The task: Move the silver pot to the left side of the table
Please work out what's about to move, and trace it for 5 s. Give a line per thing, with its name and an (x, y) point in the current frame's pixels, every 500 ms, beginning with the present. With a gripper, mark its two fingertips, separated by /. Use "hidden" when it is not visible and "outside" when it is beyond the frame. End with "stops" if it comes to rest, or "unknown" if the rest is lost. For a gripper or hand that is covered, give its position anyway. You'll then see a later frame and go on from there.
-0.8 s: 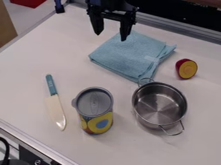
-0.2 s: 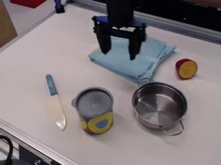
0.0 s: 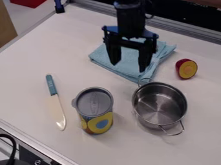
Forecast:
silver pot: (160, 106) (160, 106) (160, 106) (160, 106) (167, 107) (166, 82) (134, 46) (96, 34) (88, 53) (78, 61) (71, 68)
black robot gripper: (114, 65)/(142, 72) (122, 83)/(149, 91) (126, 97)/(152, 106) (130, 105)/(146, 110) (138, 101)/(144, 104) (137, 78)/(140, 79) (106, 49)/(109, 49) (70, 41)/(74, 40) (65, 58)/(68, 56) (56, 63)/(59, 62) (50, 70)/(53, 69)

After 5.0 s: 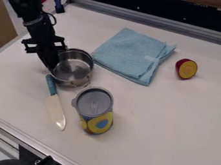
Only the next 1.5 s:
black robot gripper: (50, 70)/(53, 69) (54, 70)/(58, 68) (50, 69)/(59, 68) (46, 55)/(66, 54)

